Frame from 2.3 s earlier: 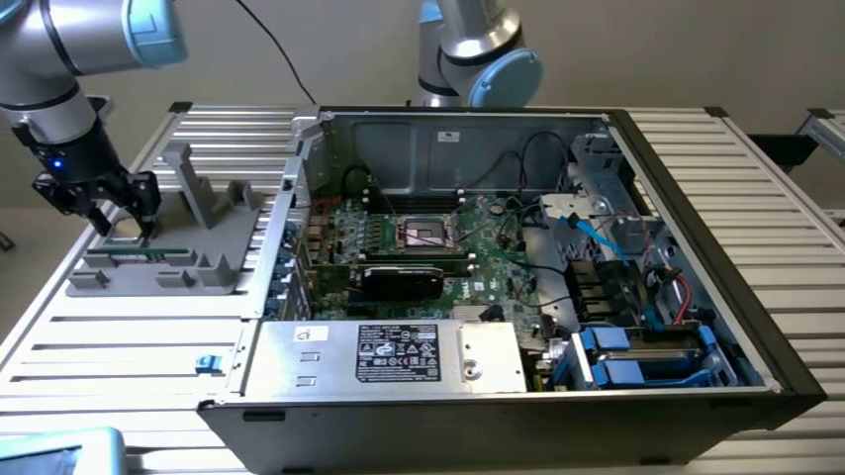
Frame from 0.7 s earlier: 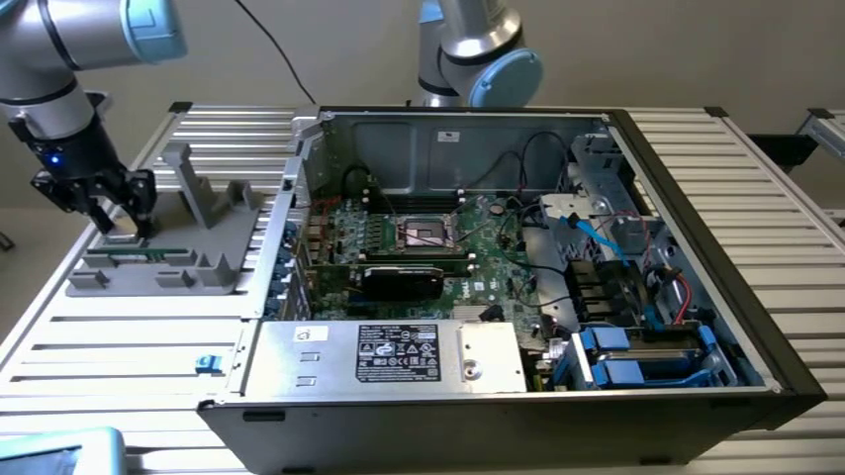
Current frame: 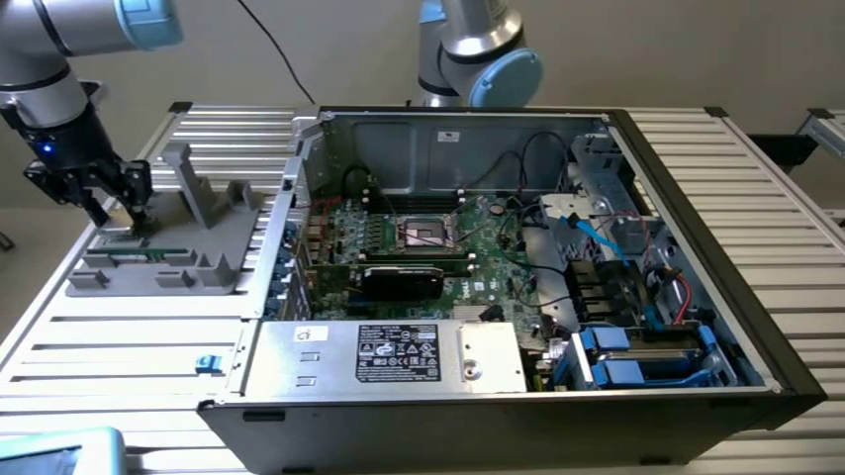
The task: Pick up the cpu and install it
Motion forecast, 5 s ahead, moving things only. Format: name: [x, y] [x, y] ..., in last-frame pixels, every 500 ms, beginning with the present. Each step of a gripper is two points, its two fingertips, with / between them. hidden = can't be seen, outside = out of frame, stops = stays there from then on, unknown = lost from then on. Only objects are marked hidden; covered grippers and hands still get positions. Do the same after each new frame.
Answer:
square silver CPU: [119, 220] [112, 210] [106, 198] [99, 186] [91, 172] [86, 157] [83, 142] [82, 125] [85, 111] [96, 107] [111, 105]
gripper: [138, 221]/[104, 221] [132, 210]/[97, 210] [126, 199]/[90, 198] [120, 186]/[82, 185] [113, 172]/[75, 172] [108, 158]/[68, 157] [107, 142]/[66, 142] [107, 126]/[64, 125] [111, 112]/[68, 111] [124, 107]/[80, 106] [138, 106]/[94, 105]

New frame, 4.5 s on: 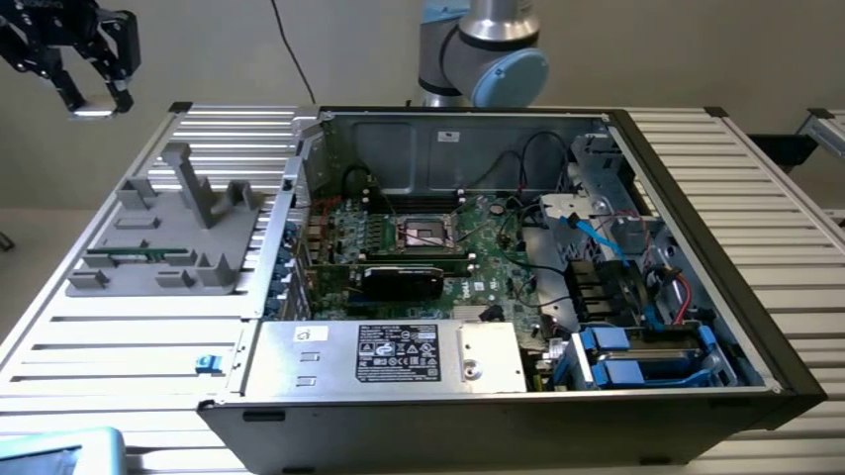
square silver CPU: [96, 107] [111, 105] [127, 104] [143, 102] [161, 101] [178, 100] [194, 100] [210, 99] [226, 99] [238, 99] [249, 100]
gripper: [124, 107]/[80, 106] [138, 106]/[94, 105] [154, 105]/[111, 103] [170, 104]/[127, 103] [187, 103]/[144, 102] [203, 103]/[161, 101] [219, 102]/[177, 101] [236, 102]/[194, 101] [251, 102]/[209, 101] [265, 102]/[223, 101] [276, 102]/[235, 101]

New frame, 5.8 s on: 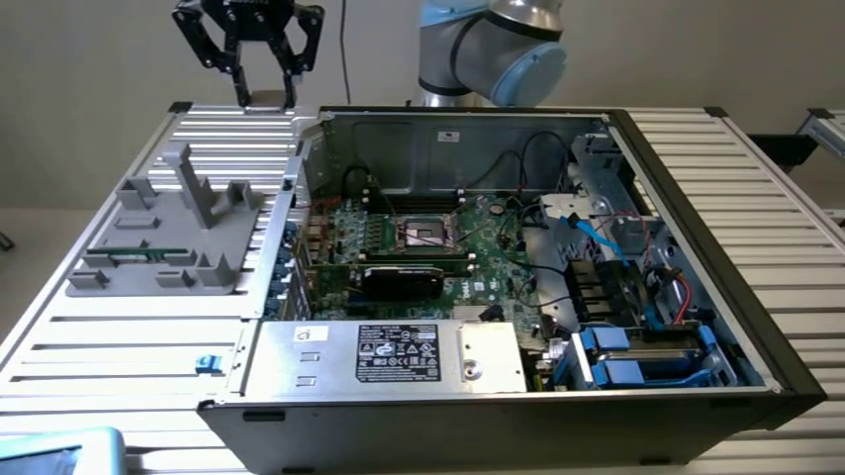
square silver CPU: [267, 100] [274, 100] [283, 100] [291, 102] [300, 103] [310, 104] [319, 106] [328, 110] [337, 113] [347, 117] [356, 121]
gripper: [290, 103]/[248, 102] [298, 104]/[256, 102] [306, 104]/[264, 103] [314, 105]/[273, 105] [323, 106]/[282, 106] [332, 107]/[292, 107] [341, 109]/[301, 109] [350, 111]/[310, 112] [359, 114]/[319, 115] [368, 118]/[329, 119] [378, 123]/[339, 124]

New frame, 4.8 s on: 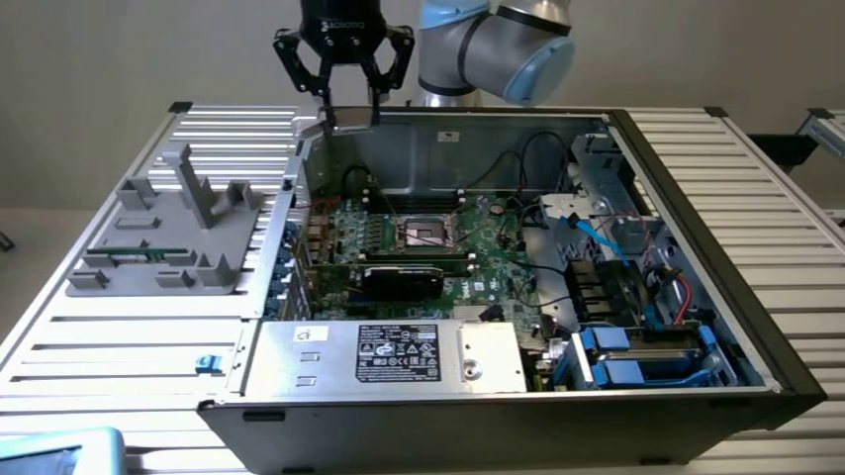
square silver CPU: [353, 119] [362, 124] [372, 128] [380, 133] [388, 136] [398, 139] [408, 142] [417, 143] [422, 143] stops
gripper: [374, 121]/[335, 122] [383, 125]/[344, 127] [391, 130]/[353, 131] [399, 135]/[361, 136] [409, 139]/[371, 140] [417, 142]/[380, 143] [426, 144]/[389, 145] [436, 144]/[399, 145] stops

